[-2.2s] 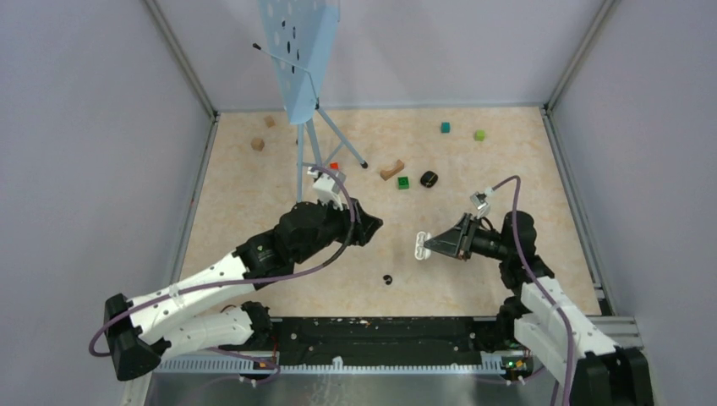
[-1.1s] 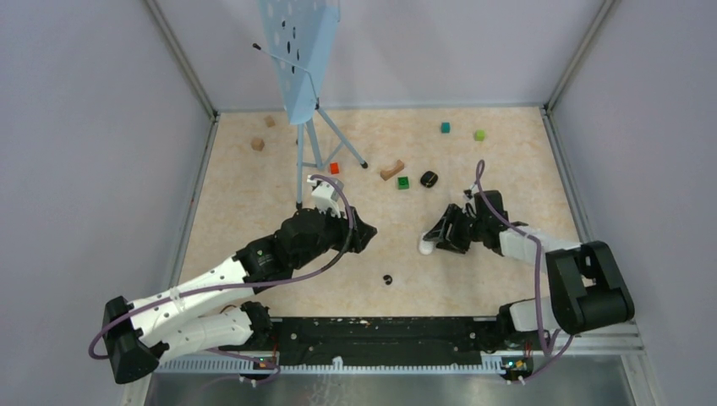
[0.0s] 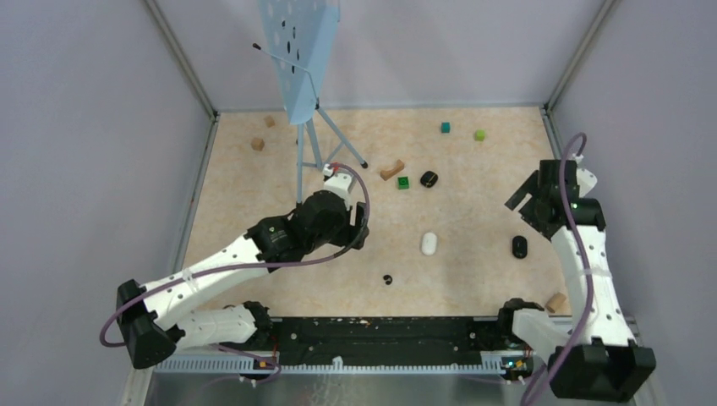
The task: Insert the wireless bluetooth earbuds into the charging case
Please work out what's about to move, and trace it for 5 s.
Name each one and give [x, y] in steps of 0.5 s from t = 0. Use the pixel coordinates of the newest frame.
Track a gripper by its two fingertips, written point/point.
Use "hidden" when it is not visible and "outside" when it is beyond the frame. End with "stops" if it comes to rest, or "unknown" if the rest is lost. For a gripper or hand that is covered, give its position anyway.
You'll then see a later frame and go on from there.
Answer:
black oval charging case: [520, 247] [519, 246] [514, 244] [479, 232] [437, 235] [387, 252] [380, 254] [376, 255] [378, 255] [379, 257] [374, 258]
robot's left gripper: [340, 223]/[366, 230] [342, 213]/[367, 221] [341, 208]/[366, 216] [343, 205]/[368, 213] [315, 206]/[341, 205] [315, 244]/[339, 242] [328, 248]/[349, 244] [330, 253]/[351, 250] [329, 255]/[352, 251] [327, 255]/[351, 247] [347, 253]/[361, 244]
robot's right gripper: [515, 208]/[543, 230] [504, 238]/[531, 254] [508, 242]/[524, 251] [497, 239]/[507, 245] [405, 240]/[416, 240] [368, 250]/[390, 250] [376, 256]/[388, 255] [368, 255]/[383, 256] [371, 255]/[384, 254] [375, 255]/[386, 253] [372, 267]/[381, 264]

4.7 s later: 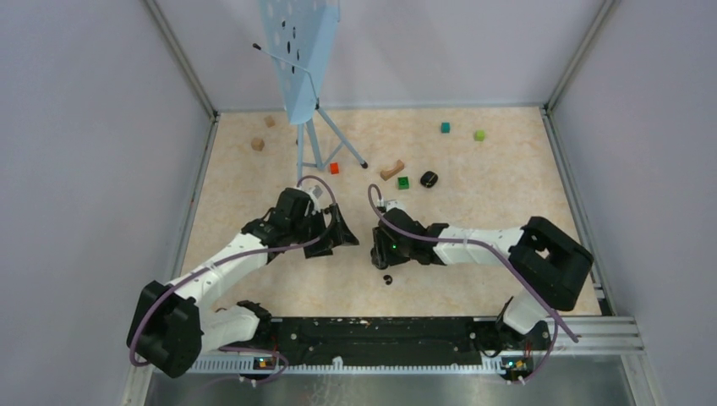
black oval charging case: [379, 258] [371, 258] [370, 258] [367, 260] [365, 257] [371, 252] [373, 248] [373, 247] stops
robot's left gripper: [334, 251]/[357, 242] [351, 253]/[364, 244] [356, 260]/[365, 252] [362, 257]/[364, 255] [363, 253]/[365, 252] [369, 245]/[370, 245] stops
robot's right gripper: [375, 260]/[385, 258] [367, 262]/[375, 259] [363, 262]/[371, 258] [360, 264]/[368, 260] [356, 255]/[371, 250] [373, 242]/[381, 240] [379, 240]/[383, 241] [388, 236]/[394, 237] [383, 244]/[385, 244] [374, 248]/[375, 247] [373, 245]/[373, 245]

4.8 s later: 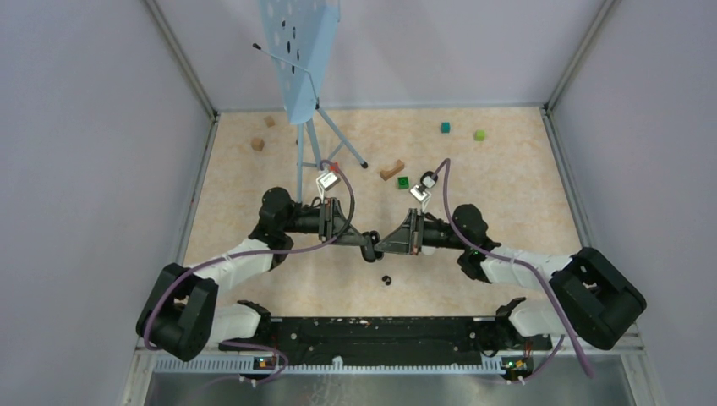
black oval charging case: [371, 247] [386, 236] [393, 234] [393, 237] [391, 235] [388, 230] [385, 226] stops
robot's left gripper: [368, 242]/[368, 242] [365, 234]/[368, 231] [374, 241]/[391, 237] [375, 237]/[391, 235] [384, 238]/[394, 237] [386, 237]/[392, 237] [378, 220]/[381, 218] [382, 224]/[383, 222] stops
robot's right gripper: [373, 247]/[374, 247] [388, 238]/[389, 238] [398, 240]/[399, 240] [398, 242]/[399, 242] [398, 243]/[399, 243] [394, 241]/[410, 247] [402, 218]/[413, 219] [393, 224]/[398, 224] [389, 224]/[391, 224] stops

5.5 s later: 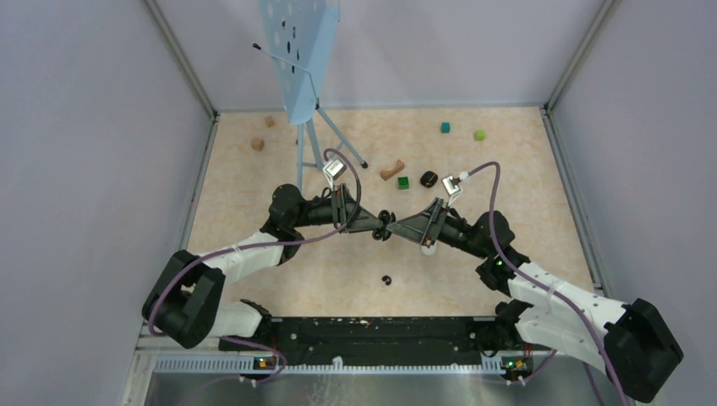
black oval charging case: [384, 225] [384, 226] [383, 225] [409, 222] [427, 231] [428, 232] stops
robot's left gripper: [383, 224]/[383, 223] [383, 224]/[383, 223] [383, 225]/[383, 223] [376, 216]/[384, 216] [328, 218]/[353, 224] [316, 214]/[339, 218] [318, 214]/[335, 215] [328, 211]/[343, 213] [348, 227]/[363, 229] [350, 217]/[362, 221] [354, 211]/[366, 215]
robot's right gripper: [387, 225]/[388, 225] [387, 224]/[388, 225] [387, 224]/[387, 225] [404, 226]/[406, 227] [429, 230]/[432, 231] [429, 231]/[433, 232] stops

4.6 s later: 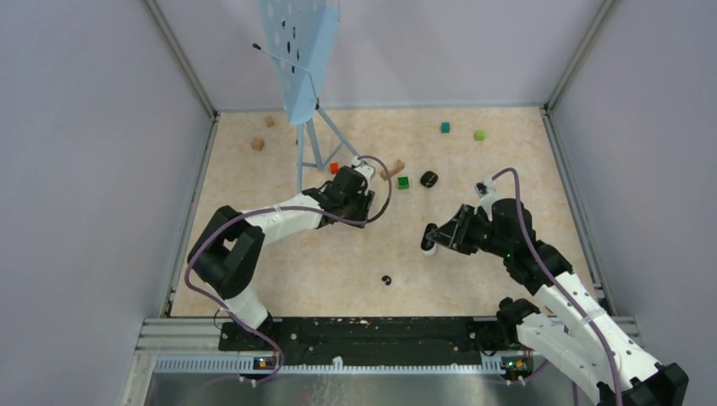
black oval charging case: [429, 237] [429, 238] [429, 238] [428, 238] [427, 234] [419, 240] [410, 244] stops
black earbud: hidden hidden hidden hidden hidden [369, 213] [393, 229] [398, 231] [401, 231] stops
robot's left gripper: [353, 216]/[365, 220] [353, 211]/[365, 215] [349, 209]/[357, 212] [348, 209]/[353, 211] [349, 210]/[349, 210] [366, 212]/[366, 212] [391, 230]/[391, 230] [398, 227]/[398, 227] [402, 232]/[402, 232] stops
robot's right gripper: [429, 235]/[433, 236] [430, 236]/[433, 237] [430, 236]/[433, 237] [429, 235]/[433, 237] [427, 233]/[431, 234] [420, 240]/[423, 239] [412, 244]/[413, 244] stops

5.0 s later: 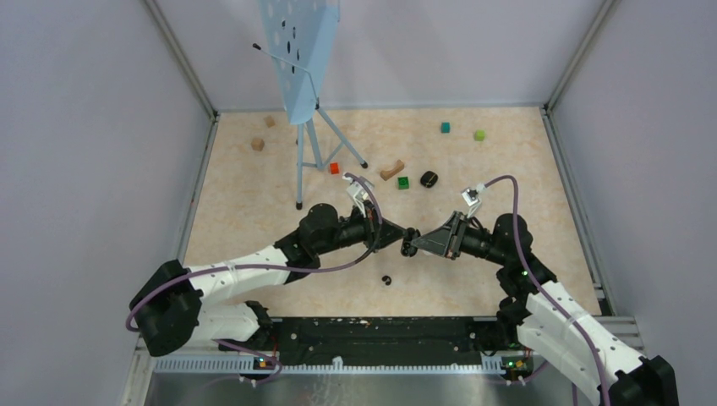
black oval charging case: [410, 242] [411, 241] [412, 239] [413, 239] [412, 238] [412, 237] [411, 236] [411, 237] [412, 245] [422, 256] [425, 259]
robot's left gripper: [407, 231]/[407, 231] [409, 231]/[409, 231] [412, 232]/[412, 232] [415, 231]/[415, 231] [411, 229]/[411, 229] [409, 227]/[409, 227] [400, 225]/[413, 232] [390, 218]/[409, 229] [378, 214]/[396, 221] [371, 256]/[386, 261] [382, 282]/[393, 285]
robot's right gripper: [412, 241]/[414, 241] [413, 239]/[414, 240] [413, 239]/[415, 239] [414, 238]/[416, 239] [413, 236]/[415, 237] [413, 235]/[414, 236] [413, 236]/[414, 236] [413, 234]/[414, 234] [414, 244]/[416, 244] [423, 257]/[426, 256] [425, 258]/[428, 257]

